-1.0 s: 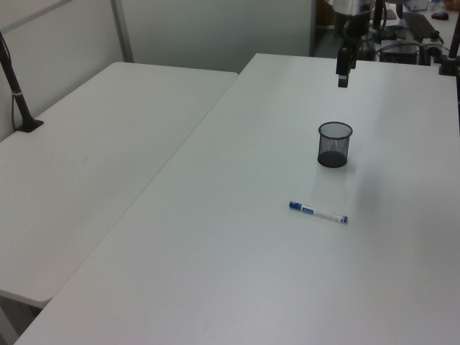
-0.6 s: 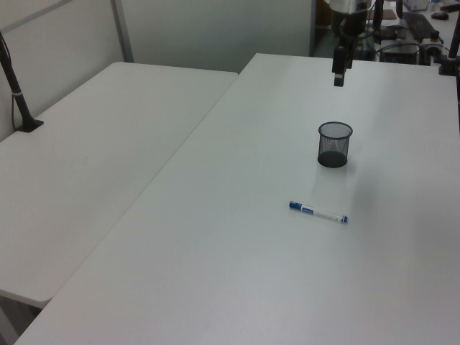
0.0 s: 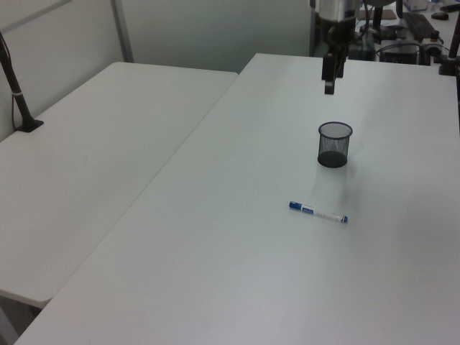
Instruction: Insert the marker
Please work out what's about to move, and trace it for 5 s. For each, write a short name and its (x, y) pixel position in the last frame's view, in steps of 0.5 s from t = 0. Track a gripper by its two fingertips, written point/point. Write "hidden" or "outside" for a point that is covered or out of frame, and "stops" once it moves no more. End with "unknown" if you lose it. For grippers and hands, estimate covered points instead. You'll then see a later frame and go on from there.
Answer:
blue and white marker: (318, 213) (318, 213) (318, 213) (318, 213) (318, 213) (302, 189) (301, 121) (318, 106) (324, 121) (329, 135) (331, 139)
gripper: (339, 77)/(330, 92) (333, 118)/(325, 136) (321, 160)/(311, 180) (306, 200)/(299, 214) (301, 207)/(299, 211) (287, 185)/(285, 188) (288, 107)/(285, 110) (311, 98)/(307, 100) (316, 106)/(312, 109) (319, 102)/(307, 111) (323, 88)/(312, 100)

